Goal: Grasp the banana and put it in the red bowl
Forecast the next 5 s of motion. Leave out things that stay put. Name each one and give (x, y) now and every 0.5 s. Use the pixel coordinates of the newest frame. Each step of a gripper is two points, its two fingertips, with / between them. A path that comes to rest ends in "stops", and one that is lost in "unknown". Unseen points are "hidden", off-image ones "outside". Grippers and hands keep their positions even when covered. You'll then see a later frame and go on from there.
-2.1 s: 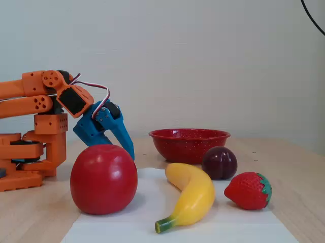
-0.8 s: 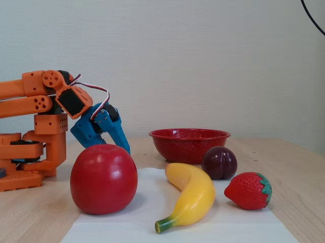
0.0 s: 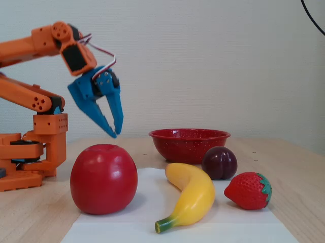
yellow banana: (193, 194) (193, 194) (193, 194) (193, 194) (193, 194) (193, 194) (193, 194) (193, 194) (187, 191) (181, 188) (178, 155)
blue robot gripper: (115, 138)/(118, 134) (129, 112)/(134, 108) (158, 108)/(163, 106) (160, 128)/(196, 112) (162, 148)/(229, 118) (164, 168)/(257, 128) (171, 193)/(264, 151) (174, 198)/(262, 169) (170, 194)/(238, 179) (165, 189)/(210, 187) (166, 158)/(201, 161)

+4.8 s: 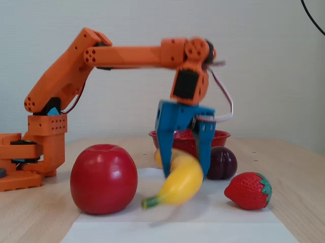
yellow banana: (181, 176) (177, 127) (187, 97) (184, 102) (180, 107) (182, 124) (185, 126) (182, 130) (185, 132) stops
blue robot gripper: (168, 179)/(203, 181) (166, 130)/(201, 134) (174, 104)/(206, 104) (174, 110)/(200, 105) (174, 116)/(194, 105) (175, 133)/(197, 119) (175, 111)/(204, 97) (174, 90)/(179, 86) (157, 75)/(161, 72) (143, 94)/(146, 91) (141, 123)/(143, 119)

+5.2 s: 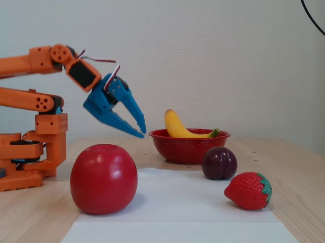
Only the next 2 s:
blue robot gripper: (143, 137)/(145, 133) (139, 147)/(141, 143) (134, 157)/(137, 153) (132, 162)/(135, 159) (132, 162)/(135, 159)

